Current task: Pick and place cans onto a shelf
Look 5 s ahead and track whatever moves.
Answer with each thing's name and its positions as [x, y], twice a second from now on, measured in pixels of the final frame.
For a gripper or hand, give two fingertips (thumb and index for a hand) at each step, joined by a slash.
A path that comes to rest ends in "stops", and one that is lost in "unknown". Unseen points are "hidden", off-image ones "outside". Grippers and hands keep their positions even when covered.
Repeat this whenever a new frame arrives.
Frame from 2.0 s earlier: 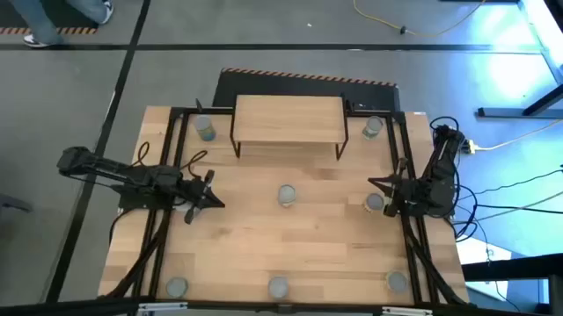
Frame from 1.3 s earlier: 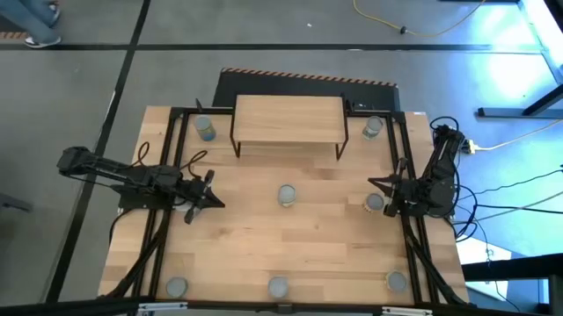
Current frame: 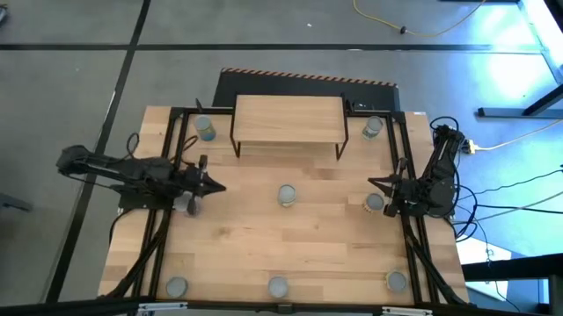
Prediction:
robot's left gripper: [227, 189]/[227, 189] [223, 184]/[223, 184] [222, 182]/[222, 182] [223, 182]/[223, 182] [219, 181]/[220, 183] [224, 180]/[224, 183] [210, 152]/[212, 156] [207, 146]/[210, 149] stops
robot's right gripper: [368, 180]/[368, 179] [368, 180]/[368, 179] [367, 186]/[367, 184] [370, 186]/[370, 185] [375, 174]/[375, 173] [390, 146]/[390, 145] [400, 129]/[401, 128] stops

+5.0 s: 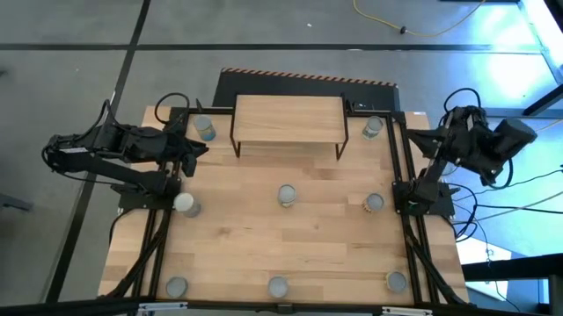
black mat with striped edges: [305, 100] [305, 100] [305, 100] [305, 100] [305, 100] [305, 100] [305, 99] [304, 98] [286, 85] [256, 72] [201, 61]
hand on the left: outside outside outside outside [118, 10]/[115, 14] [144, 11]/[142, 17] [150, 14]/[148, 18] [154, 17]/[151, 20] outside outside outside
hand on the right: outside outside outside outside [179, 6]/[184, 8] [216, 55]/[220, 57] [222, 60]/[226, 61] [224, 61]/[229, 62] [215, 27]/[220, 27] [206, 2]/[211, 1] outside
robot's right gripper: [405, 131]/[405, 130] [410, 109]/[411, 108] [443, 82]/[444, 82] [454, 78]/[456, 78] [443, 80]/[444, 80] [444, 81]/[445, 80] [438, 83]/[439, 83] [427, 90]/[428, 89] [420, 95]/[421, 94] [401, 160]/[401, 158] [391, 160]/[390, 159]

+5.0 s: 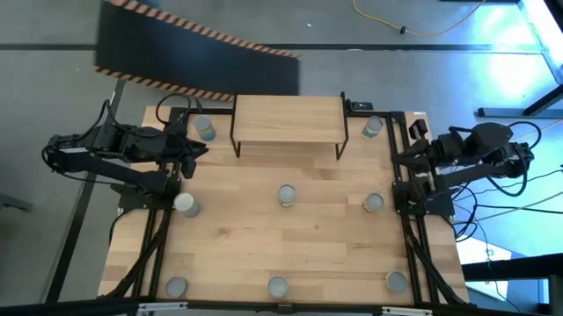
black mat with striped edges: [197, 61] [125, 64] [77, 66] [26, 55] [0, 49] [0, 47] hidden hidden hidden hidden hidden
robot's left gripper: [208, 146]/[210, 150] [208, 146]/[210, 150] [208, 146]/[210, 150] [207, 144]/[210, 148] [202, 145]/[204, 149] [202, 150]/[205, 153] [221, 161]/[225, 164] [270, 175]/[272, 179] [280, 180]/[281, 185] [285, 179]/[286, 183] [288, 181]/[289, 185]
robot's right gripper: [390, 160]/[390, 159] [390, 159]/[390, 158] [386, 156]/[385, 155] [384, 156]/[384, 155] [382, 154]/[382, 152] [382, 150]/[382, 149] [382, 150]/[382, 149] [382, 155]/[381, 154] stops

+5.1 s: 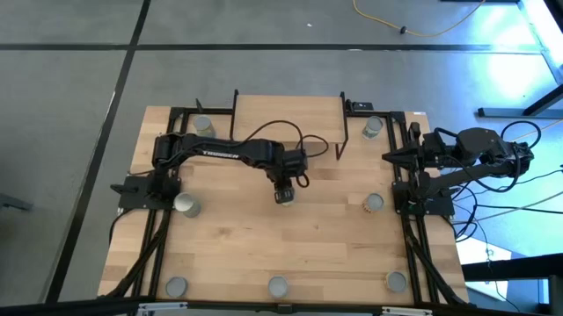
green-labelled can: [287, 196] [287, 196] [287, 196] [286, 195] [283, 180] [276, 146] [256, 106] [251, 98] stops
robot's left gripper: [288, 181]/[288, 185] [287, 180]/[288, 184] [287, 182]/[288, 186] [287, 184]/[287, 186] [286, 183]/[286, 183] [276, 136]/[276, 136] [250, 93]/[250, 93] [242, 85]/[242, 85] [244, 90]/[244, 90] stops

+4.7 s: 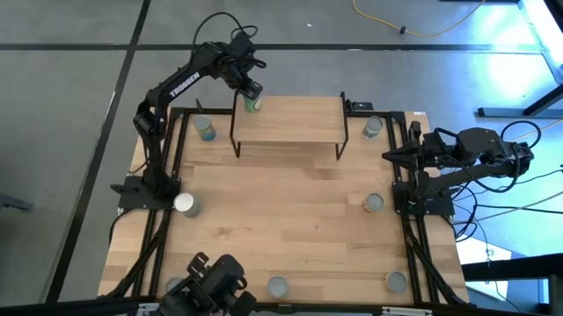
robot's left gripper: [245, 89]/[248, 91] [246, 81]/[249, 83] [268, 77]/[270, 80] [279, 113]/[281, 117] [277, 121]/[278, 125] [274, 123]/[276, 127] stops
robot's right gripper: [381, 157]/[381, 156] [381, 157]/[381, 156] [382, 143]/[382, 142] [389, 125]/[390, 124] [392, 130]/[393, 130] [382, 118]/[383, 118] [374, 121]/[375, 120] [371, 121]/[374, 120] stops

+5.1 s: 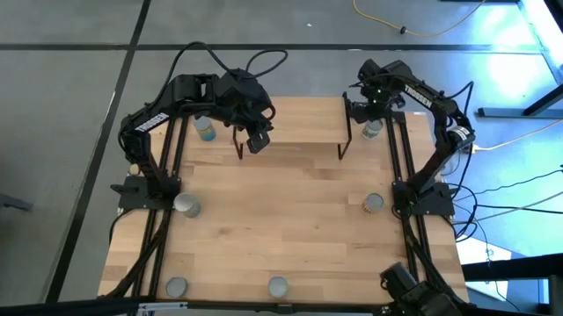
pale-labelled can: [373, 127] [373, 127] [373, 127] [374, 127] [375, 126] [375, 126] [378, 123] [383, 118] hidden [329, 92] [302, 107]
robot's right gripper: [371, 122]/[376, 120] [373, 124]/[378, 123] [370, 125]/[375, 124] [369, 127]/[374, 126] [368, 125]/[373, 124] [369, 127]/[372, 126] [373, 127]/[374, 126] [382, 111]/[382, 111] [366, 88]/[367, 87] [332, 94]/[333, 94] [306, 111]/[306, 111]

